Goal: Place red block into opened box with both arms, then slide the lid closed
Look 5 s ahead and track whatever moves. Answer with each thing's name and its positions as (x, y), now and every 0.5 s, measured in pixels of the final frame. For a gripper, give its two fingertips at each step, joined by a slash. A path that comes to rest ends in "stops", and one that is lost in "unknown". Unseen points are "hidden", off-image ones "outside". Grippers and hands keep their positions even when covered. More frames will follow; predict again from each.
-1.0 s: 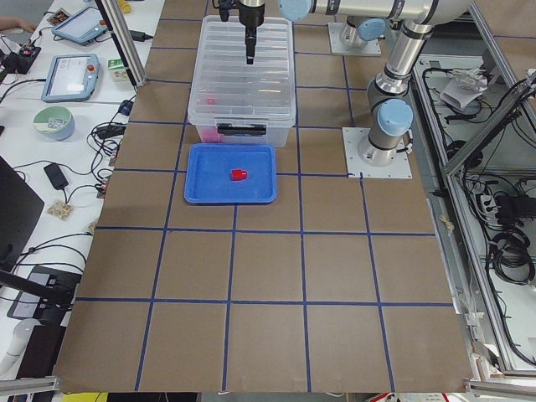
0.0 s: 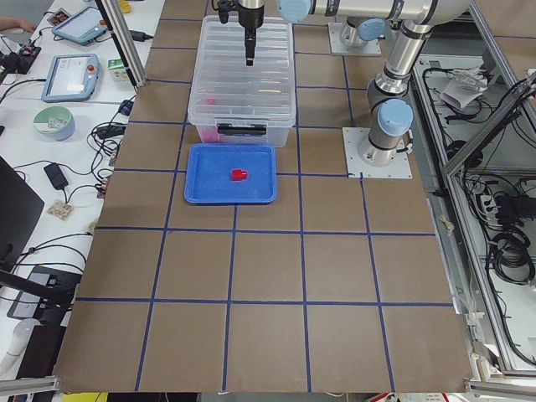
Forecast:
red block: (239, 175) (239, 175) (239, 175) (239, 175) (239, 175) (237, 174) (234, 173) (231, 172) (236, 129) (241, 98) (246, 105)
clear ribbed plastic lid: (244, 69) (244, 67) (244, 64) (245, 52) (246, 40) (246, 33) stops
black two-finger gripper: (250, 65)/(250, 60) (244, 96)/(244, 90) (240, 126)/(240, 120) (241, 150)/(240, 141) (242, 173)/(241, 161) (240, 183)/(239, 171) (235, 180)/(234, 171) (230, 176)/(230, 170) (234, 133)/(234, 127) (238, 102)/(238, 96) (244, 109)/(244, 103)

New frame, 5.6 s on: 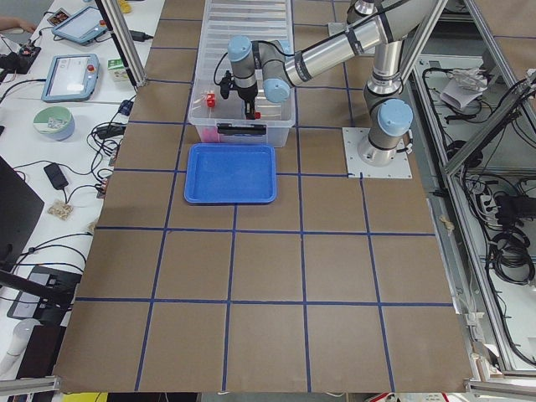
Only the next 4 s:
clear ribbed plastic lid: (246, 33) (246, 33) (246, 33) (246, 33) (246, 33) (246, 38) (245, 47) (245, 55) (244, 63)
black two-finger gripper: (250, 119)/(250, 113) (249, 119)/(248, 112) (248, 118)/(246, 112) (247, 108)/(245, 101) (246, 85)/(244, 77) (245, 72)/(243, 64) stops

